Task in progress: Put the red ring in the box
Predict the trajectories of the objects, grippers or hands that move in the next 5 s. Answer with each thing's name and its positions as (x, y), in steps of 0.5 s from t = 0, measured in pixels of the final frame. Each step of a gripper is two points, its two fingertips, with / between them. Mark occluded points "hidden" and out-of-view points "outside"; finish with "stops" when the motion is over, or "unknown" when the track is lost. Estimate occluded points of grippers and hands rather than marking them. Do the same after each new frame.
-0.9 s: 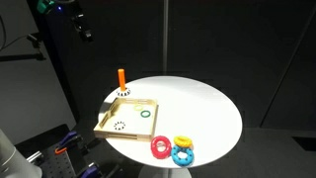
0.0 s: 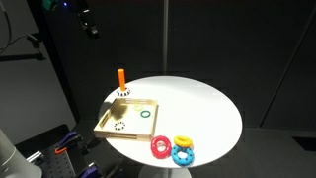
gripper: (97, 39)/(93, 39) (114, 42)/(111, 41) (117, 54)/(117, 51) (117, 76)/(120, 70) (116, 81)/(120, 75) (123, 88)/(128, 80) (140, 106)/(146, 95) (151, 127)/(157, 114) (157, 140)/(162, 126) (155, 148)/(160, 134) (158, 149)/(163, 136)

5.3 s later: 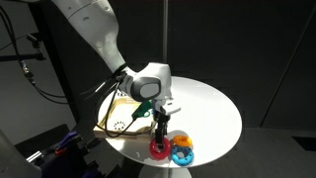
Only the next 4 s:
red ring: (160, 148) (160, 149) (160, 137) (160, 125) (152, 113) (142, 119) (142, 124) stops
gripper: (161, 149)/(165, 136) (163, 149)/(165, 142) (166, 144)/(168, 140) (166, 125)/(168, 122) (154, 110)/(156, 107) (144, 108)/(147, 106) (140, 109)/(146, 105) (142, 104)/(144, 98) (135, 92)/(133, 86)

